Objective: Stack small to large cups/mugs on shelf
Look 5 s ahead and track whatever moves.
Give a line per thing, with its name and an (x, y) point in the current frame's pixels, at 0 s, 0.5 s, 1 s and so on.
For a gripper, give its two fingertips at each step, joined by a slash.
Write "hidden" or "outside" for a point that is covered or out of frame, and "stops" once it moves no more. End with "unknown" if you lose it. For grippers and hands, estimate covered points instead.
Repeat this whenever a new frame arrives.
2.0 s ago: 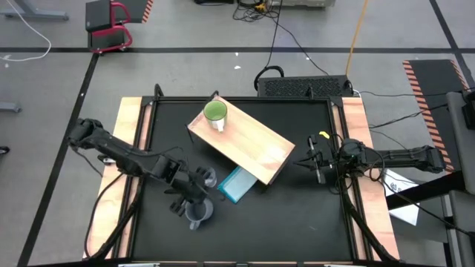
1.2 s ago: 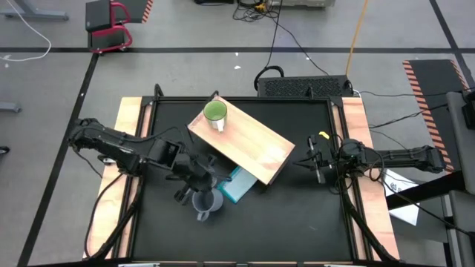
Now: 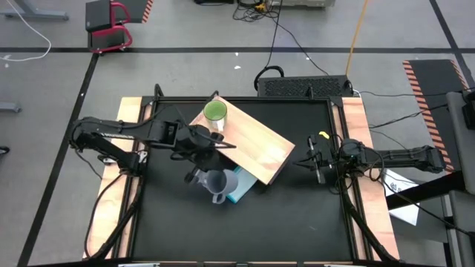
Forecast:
gray mug: (221, 182) (226, 169) (231, 158) (235, 138) (245, 139) (240, 141) (237, 143) (237, 143) (238, 142) stops
left gripper: (216, 174)/(217, 170) (221, 160)/(223, 156) (225, 149)/(226, 145) (231, 129)/(232, 125) (242, 130)/(243, 126) (238, 132)/(239, 128) (235, 134)/(237, 131) (235, 135)/(237, 131) (237, 133)/(238, 130) stops

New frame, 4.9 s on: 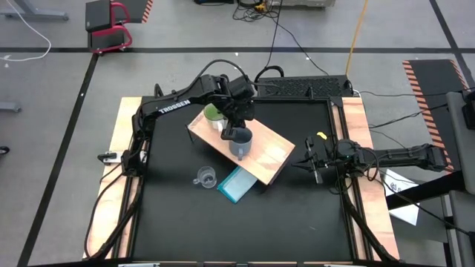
left gripper: (240, 132)/(241, 128) (241, 134)/(242, 130) (242, 136)/(243, 133) (243, 138)/(244, 134) (242, 139)/(244, 135) (242, 139)/(243, 136) (242, 139)/(243, 135) (242, 139)/(244, 134) (239, 138)/(242, 131) (230, 136)/(233, 128) (202, 125)/(203, 120)

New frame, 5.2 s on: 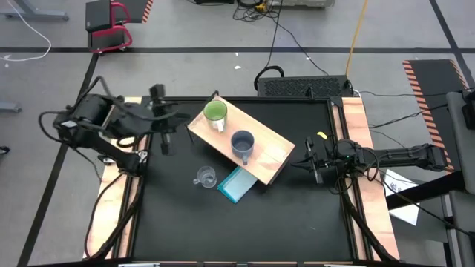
left gripper: (189, 119)/(189, 114) (185, 136)/(183, 133) (194, 154)/(193, 152) (195, 155)/(194, 154) (194, 157)/(193, 155) (194, 161)/(194, 159) (193, 163)/(193, 161) (194, 161)/(194, 160) (201, 165)/(201, 164) (211, 171)/(211, 169) (206, 177)/(209, 169)

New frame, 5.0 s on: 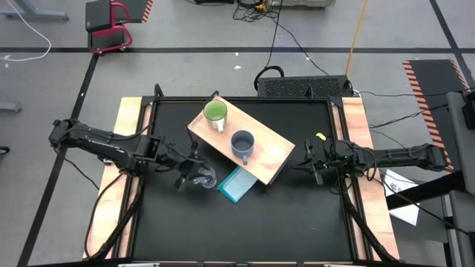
left gripper: (206, 177)/(209, 169) (199, 173)/(203, 166) (197, 175)/(202, 168) (195, 176)/(200, 169) (195, 178)/(199, 170) (196, 179)/(199, 170) (198, 181)/(201, 171) (199, 182)/(202, 171) (200, 182)/(203, 171) (200, 184)/(204, 172) (201, 187)/(206, 170)

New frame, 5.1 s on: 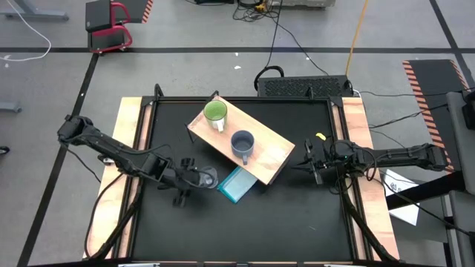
left gripper: (201, 188)/(207, 170) (202, 187)/(207, 168) (202, 185)/(206, 168) (203, 186)/(206, 169) (203, 188)/(207, 172) (205, 190)/(209, 175) (208, 191)/(212, 179) (209, 192)/(214, 179) (211, 192)/(215, 179) (208, 194)/(213, 181) (202, 200)/(209, 186)

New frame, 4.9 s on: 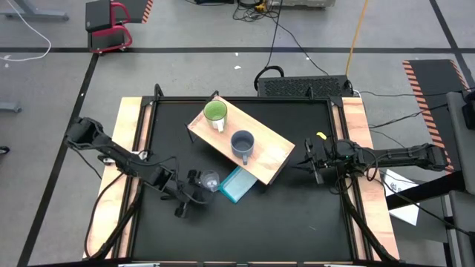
left gripper: (202, 201)/(209, 187) (204, 196)/(211, 181) (206, 191)/(213, 177) (206, 190)/(213, 176) (206, 189)/(213, 175) (206, 189)/(213, 175) (207, 189)/(214, 176) (207, 189)/(214, 177) (208, 187)/(213, 178) stops

